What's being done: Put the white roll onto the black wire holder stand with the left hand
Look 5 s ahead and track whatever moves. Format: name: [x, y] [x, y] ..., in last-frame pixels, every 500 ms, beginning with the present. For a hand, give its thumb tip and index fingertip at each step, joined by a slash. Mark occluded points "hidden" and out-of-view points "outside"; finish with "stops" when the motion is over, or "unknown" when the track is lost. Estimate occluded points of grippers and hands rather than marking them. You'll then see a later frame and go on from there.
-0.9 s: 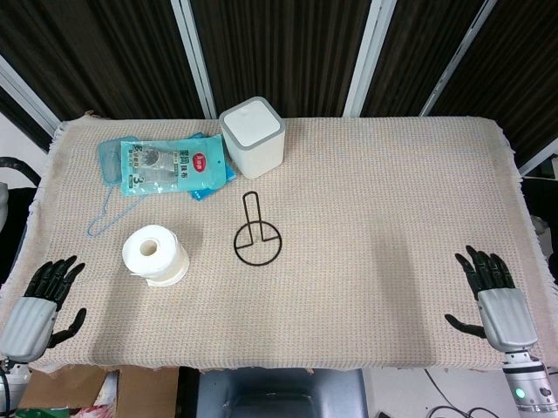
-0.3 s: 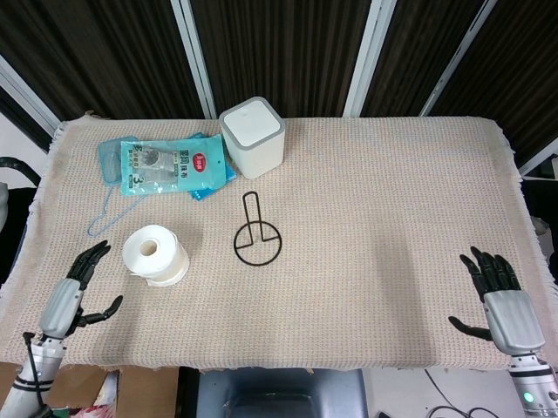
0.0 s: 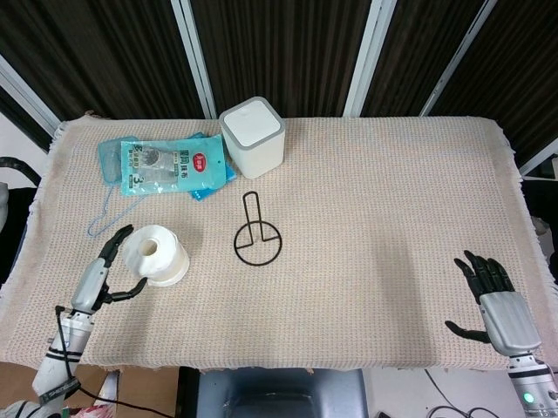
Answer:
white paper roll: [156, 255] [156, 255] [156, 255] [158, 256] [153, 236] [173, 203] [235, 182] [249, 181] [248, 185] [253, 216] [257, 235]
left robot hand: [146, 279]/[133, 229] [161, 274]/[150, 228] [162, 272]/[150, 226] [162, 269]/[157, 236] [156, 254]/[153, 224] [175, 229]/[171, 194] [241, 207]/[241, 171] [256, 203]/[258, 167] [255, 206]/[255, 170] [252, 209]/[249, 158] [240, 222]/[237, 163]
right robot hand: [446, 322]/[454, 259] [442, 328]/[448, 265] [441, 330]/[446, 266] [441, 331]/[446, 266] [440, 333]/[445, 268] [441, 333]/[445, 268] [446, 329]/[452, 263] stops

